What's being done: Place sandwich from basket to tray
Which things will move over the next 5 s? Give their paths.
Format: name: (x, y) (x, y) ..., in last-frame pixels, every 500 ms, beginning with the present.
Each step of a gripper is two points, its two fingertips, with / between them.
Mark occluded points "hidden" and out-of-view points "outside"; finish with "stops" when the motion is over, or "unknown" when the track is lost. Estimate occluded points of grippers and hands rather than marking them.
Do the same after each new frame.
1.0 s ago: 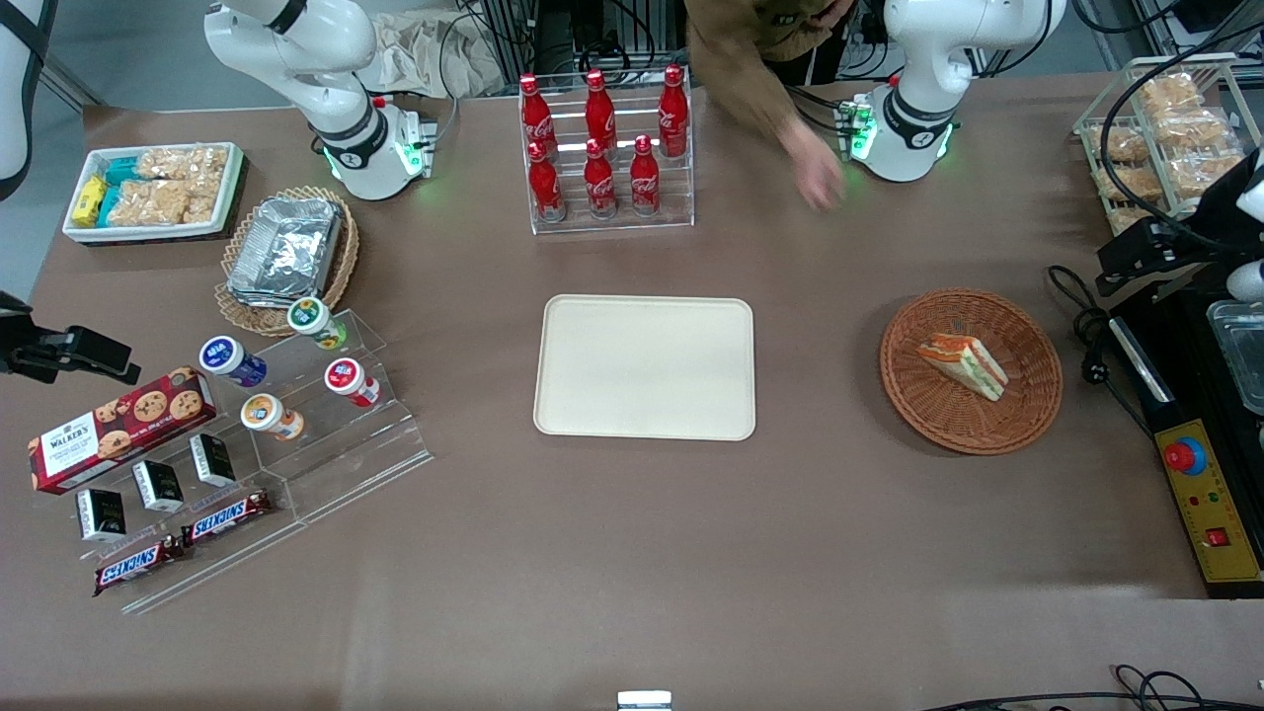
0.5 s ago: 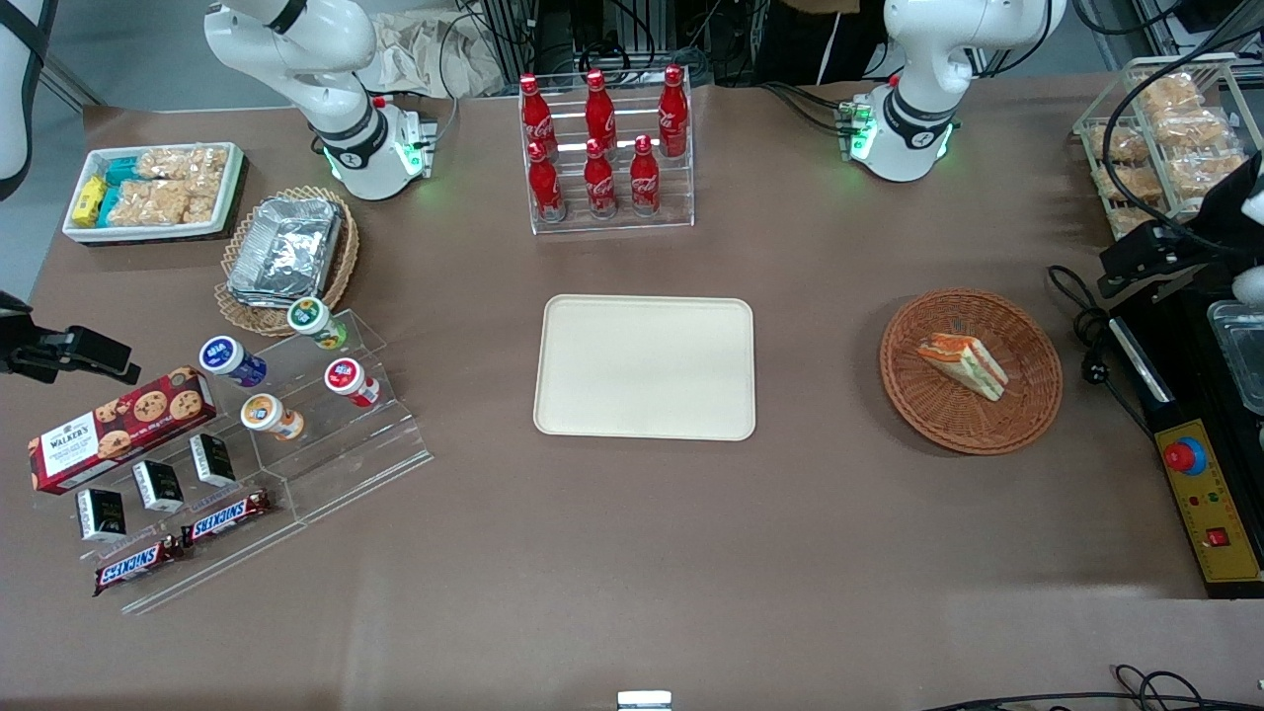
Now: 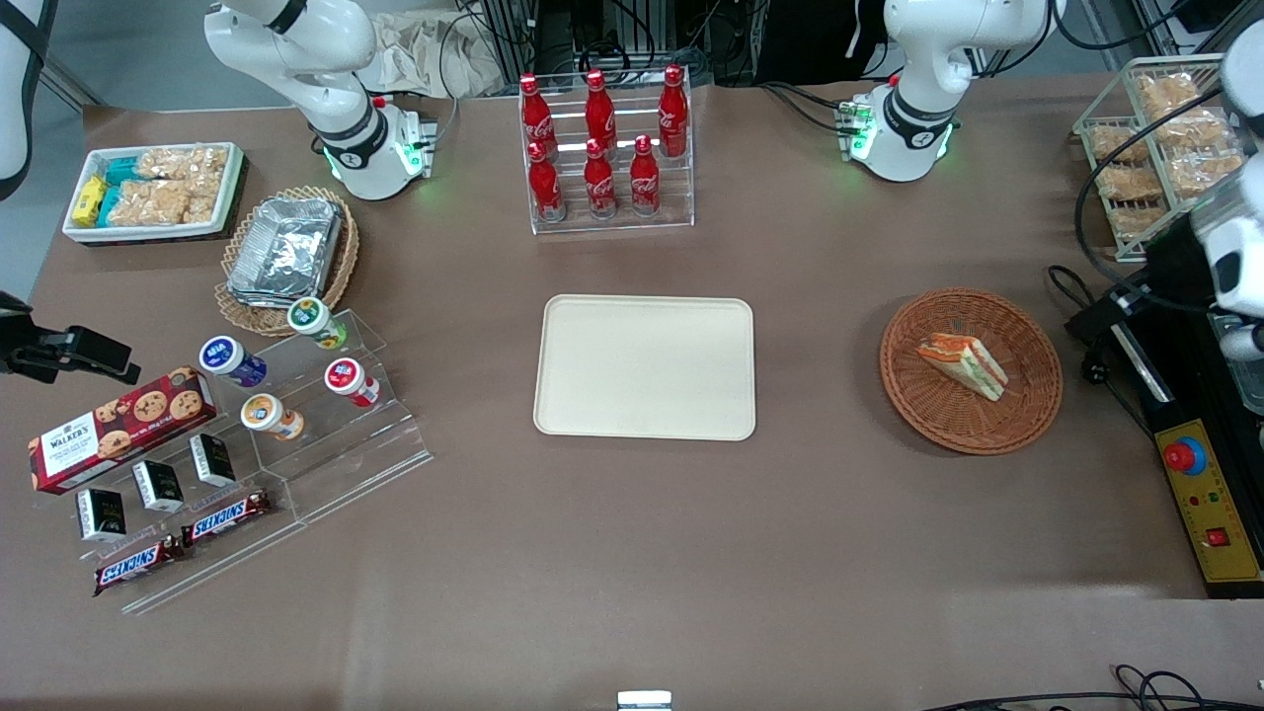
wrapped triangular sandwich: (964, 363) (964, 363) (964, 363) (963, 363) (965, 361) (981, 341) (958, 326) (901, 316) (788, 350) (738, 379) (731, 385)
gripper: (1074, 333)/(1130, 296) (1005, 364)/(1031, 319) (968, 396)/(982, 351) (959, 391)/(967, 366) (966, 381)/(966, 381) (1011, 353)/(1011, 353) (1006, 313)/(1006, 313) (867, 290)/(867, 290) (761, 316)/(761, 316) (713, 359)/(713, 359) (698, 373)/(698, 373)

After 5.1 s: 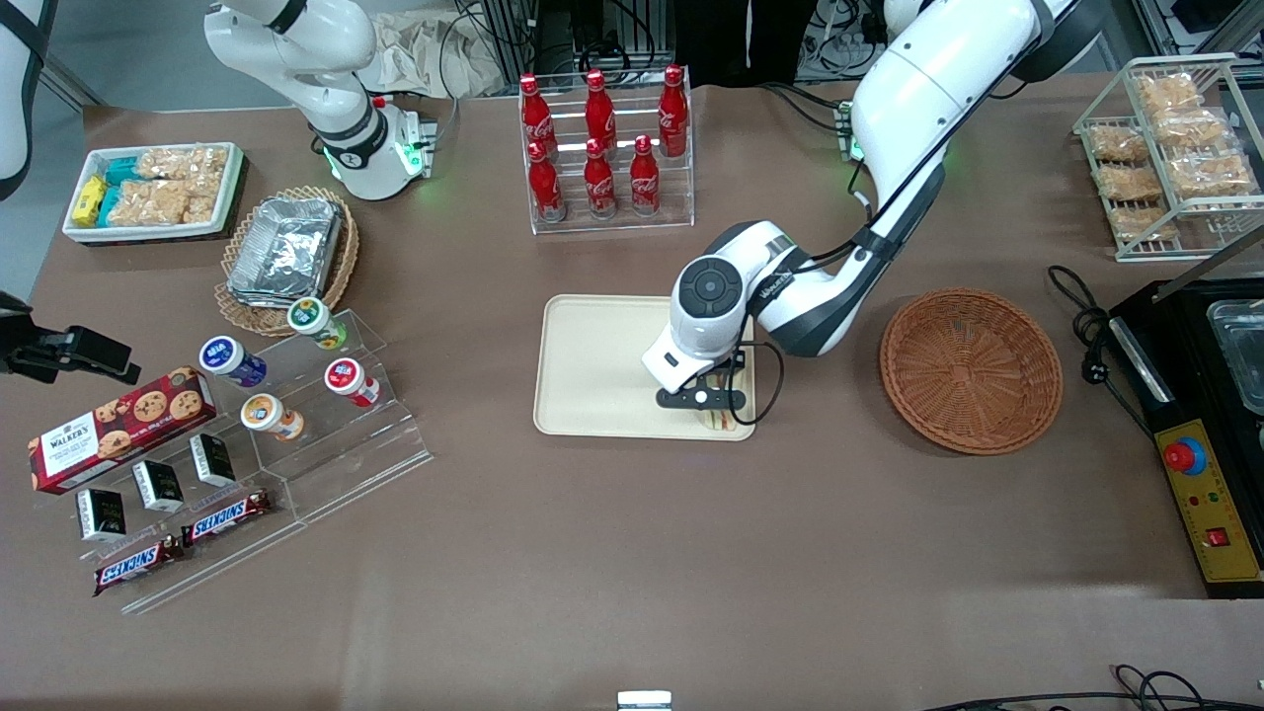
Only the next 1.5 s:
gripper: (698, 373)/(701, 373) (680, 373)/(719, 374) (690, 365)/(753, 358) (816, 352)/(887, 330)

